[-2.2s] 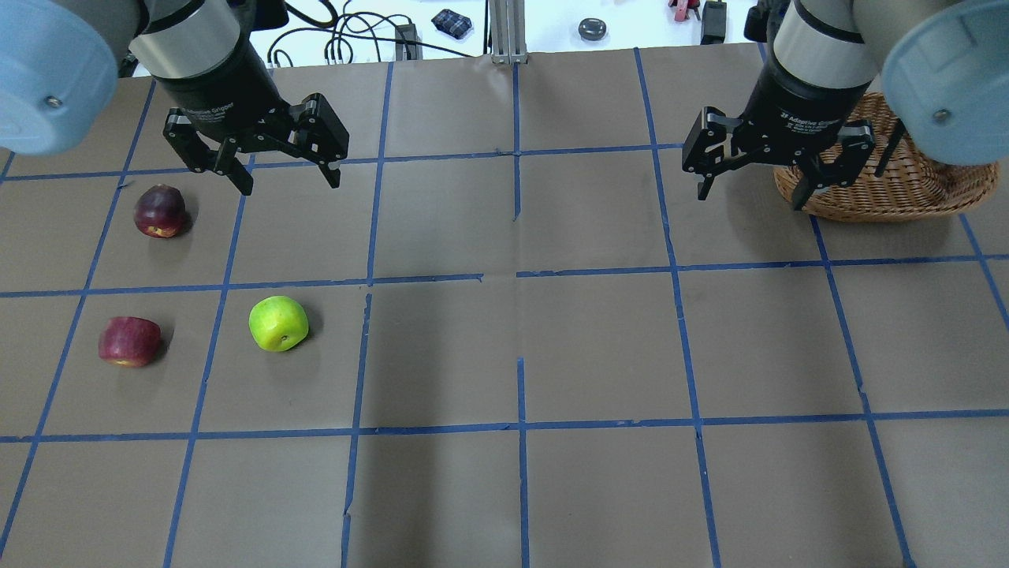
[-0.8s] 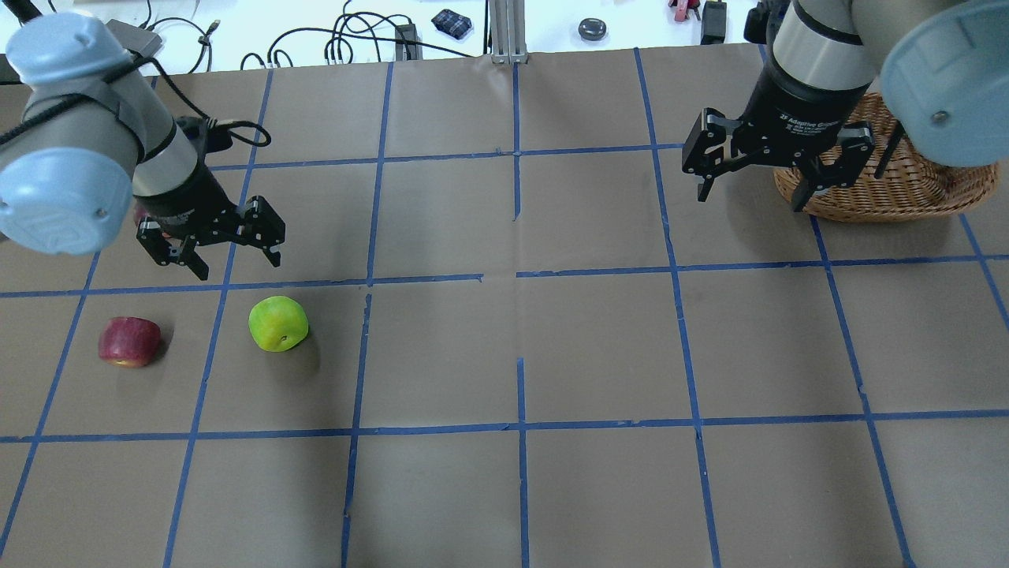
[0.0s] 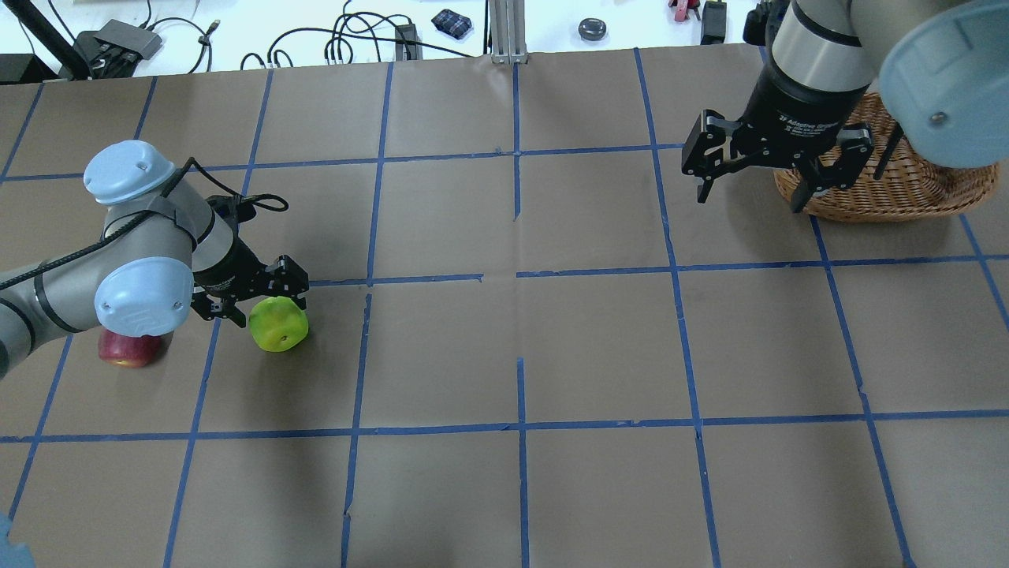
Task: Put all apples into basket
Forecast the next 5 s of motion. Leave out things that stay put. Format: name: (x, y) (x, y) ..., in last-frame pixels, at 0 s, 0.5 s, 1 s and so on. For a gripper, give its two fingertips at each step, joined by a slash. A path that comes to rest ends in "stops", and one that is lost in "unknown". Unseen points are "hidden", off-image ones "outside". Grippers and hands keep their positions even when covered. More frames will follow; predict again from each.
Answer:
green apple: (279, 323) (279, 323) (320, 296) (452, 269) (507, 269) (513, 271) stops
robot's left gripper: (249, 322)/(303, 305) (259, 329)/(309, 315) (315, 296)/(362, 276) (458, 281)/(497, 249) (492, 289)/(532, 257) (476, 275)/(521, 241) (382, 261)/(437, 237) (237, 265)/(301, 259) (124, 287)/(180, 292) (95, 324)/(145, 336) (110, 339)/(158, 350)
robot's right gripper: (704, 197)/(790, 206) (704, 197)/(790, 206) (706, 196)/(792, 205) (763, 198)/(849, 214) (781, 198)/(867, 215) (748, 183)/(828, 196) (643, 182)/(715, 183) (544, 209)/(608, 202) (503, 245)/(561, 233) (493, 278)/(547, 265) (491, 287)/(544, 273)

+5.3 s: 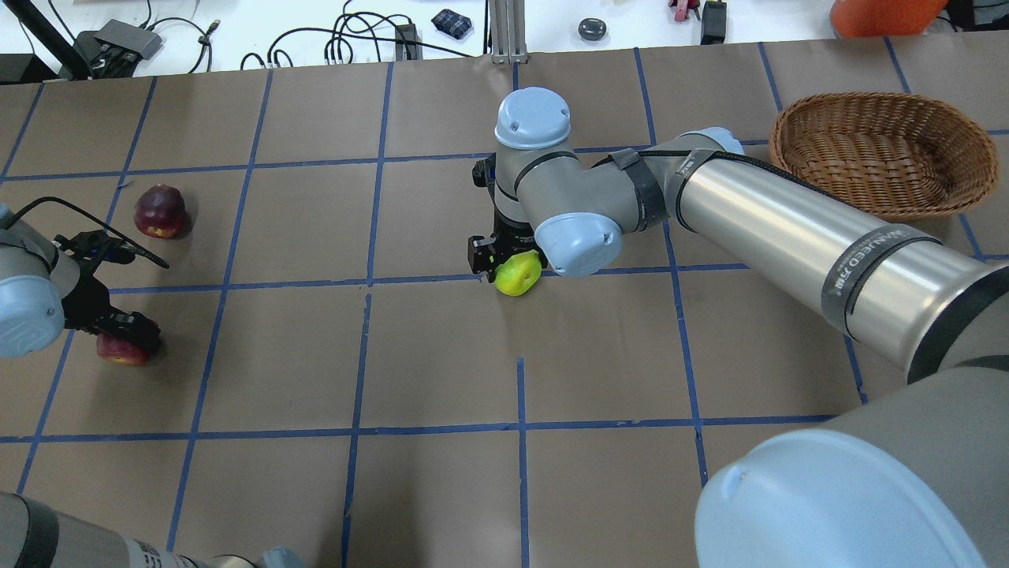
green apple: (517, 270) (588, 211) (785, 137) (913, 128) (946, 150) (953, 165) stops
red apple: (126, 339) (160, 317) (252, 299) (383, 285) (479, 279) (511, 279) stops
robot's left gripper: (117, 338)/(160, 347) (150, 317)/(190, 321) (233, 303)/(276, 300) (364, 291)/(408, 278) (476, 292)/(514, 268) (495, 295)/(536, 265) (464, 262)/(510, 228) (352, 233)/(406, 212) (223, 227)/(278, 220) (128, 196)/(183, 204) (103, 191)/(155, 203)
robot's right gripper: (493, 278)/(541, 265) (548, 218)/(602, 211) (774, 129)/(832, 131) (892, 127)/(948, 123) (924, 156)/(980, 152) (929, 162)/(990, 160) (905, 138)/(969, 135) (726, 128)/(787, 131) (554, 180)/(617, 180) (494, 245)/(553, 238) (488, 276)/(544, 266)

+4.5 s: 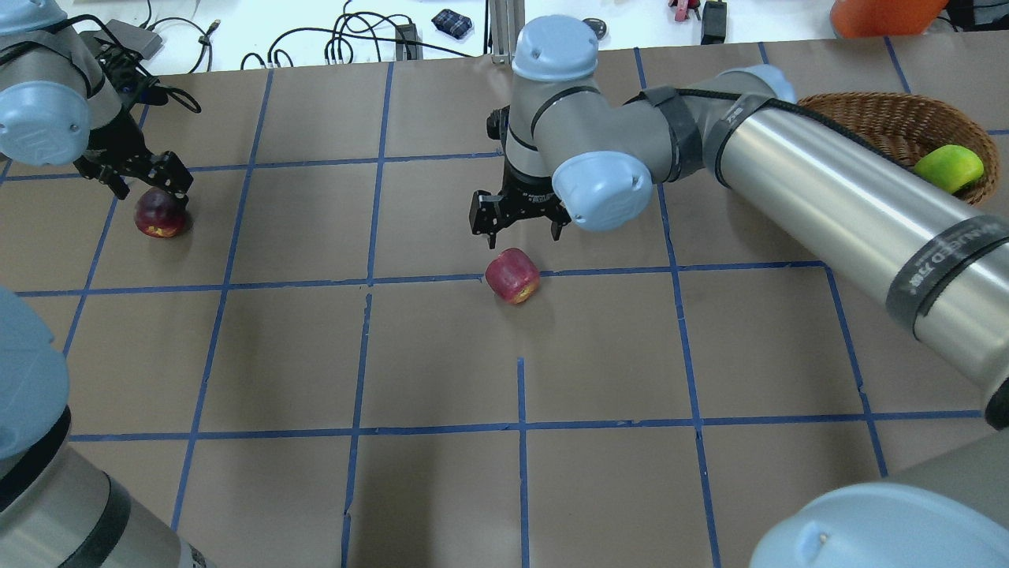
red apple: (512, 275) (512, 275) (514, 273) (538, 233) (579, 187) (704, 142) (827, 141) (893, 150) stops
dark purple-red apple: (161, 211) (161, 211) (161, 211) (158, 212) (155, 213) (162, 211) (186, 206) (270, 210) (409, 230) (492, 258) (506, 261)
robot's left gripper: (128, 196)/(183, 204) (103, 191)/(155, 203) (122, 197)/(171, 204) (132, 206)/(178, 212) (134, 217)/(179, 221) (144, 216)/(181, 219) (187, 213)/(226, 210) (275, 226)/(320, 215) (387, 237)/(431, 220) (480, 279)/(520, 260) (482, 275)/(533, 252)
robot's right gripper: (494, 245)/(553, 238) (488, 276)/(544, 266) (486, 286)/(539, 275) (490, 272)/(536, 264) (565, 177)/(615, 177) (769, 116)/(823, 120) (864, 137)/(917, 137) (870, 151)/(922, 153) (877, 146)/(938, 147) (869, 120)/(935, 121) (790, 110)/(856, 108)

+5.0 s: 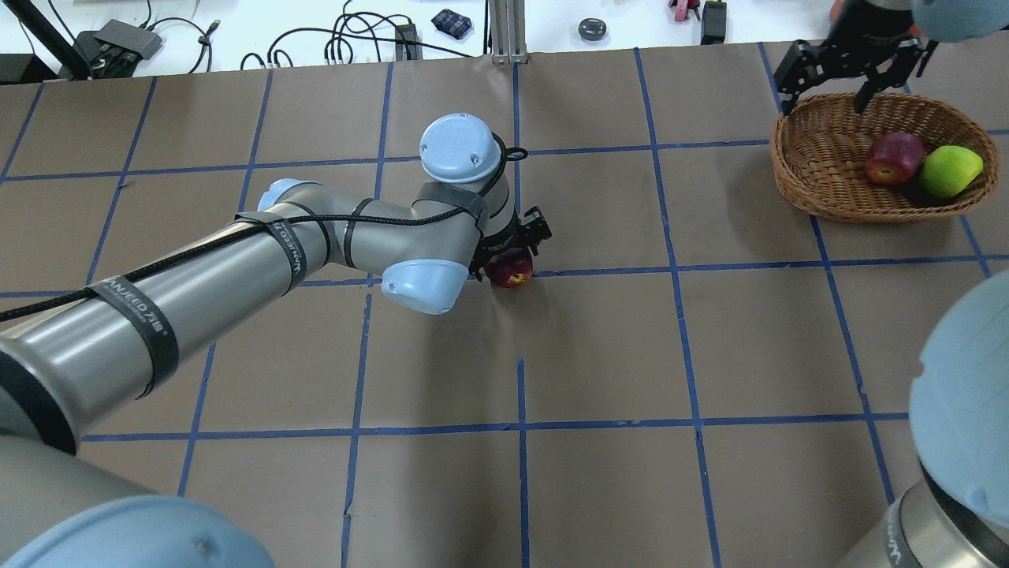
dark purple-red apple: (506, 260) (506, 260) (506, 260) (506, 260) (506, 260) (506, 254) (506, 244) (631, 158) (781, 113) (840, 123) (833, 150)
robot's left gripper: (480, 272)/(531, 249) (420, 238)/(482, 218) (298, 205)/(377, 194) (250, 202)/(333, 191) (236, 195)/(318, 193) (232, 184)/(314, 183) (225, 178)/(307, 175) stops
robot's right gripper: (779, 110)/(845, 108) (639, 131)/(701, 129) (522, 178)/(580, 174) (474, 228)/(530, 220) (479, 256)/(534, 250) (482, 270)/(535, 266) (484, 248)/(531, 244) (600, 142)/(651, 145) (759, 113)/(813, 116) (818, 133)/(869, 133) (816, 142)/(874, 142)

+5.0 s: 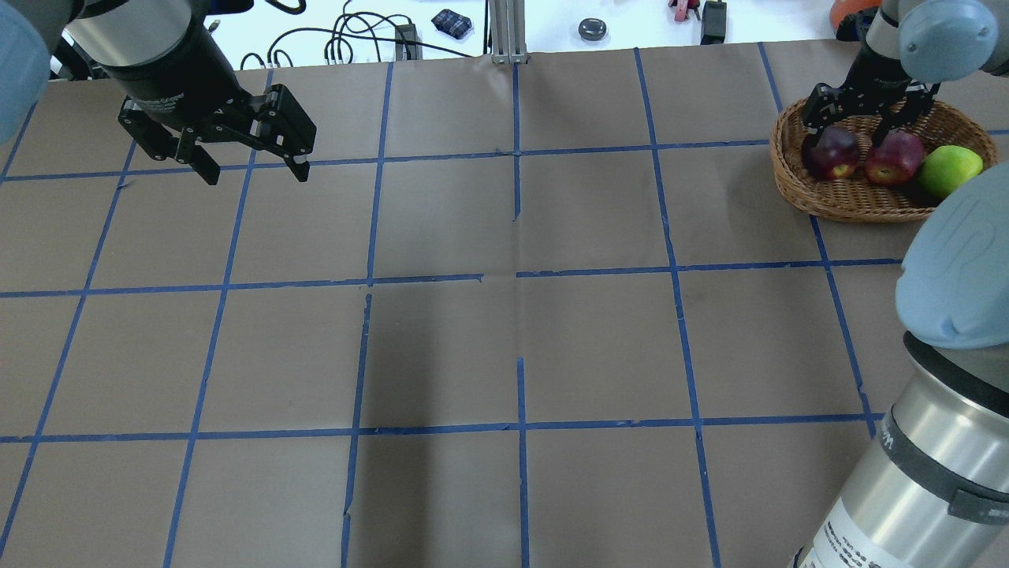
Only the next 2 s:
robot's right gripper: (816, 142)/(875, 142) (820, 117)/(887, 120) (736, 122)/(816, 123) (696, 186)/(781, 183) (725, 188)/(812, 187)

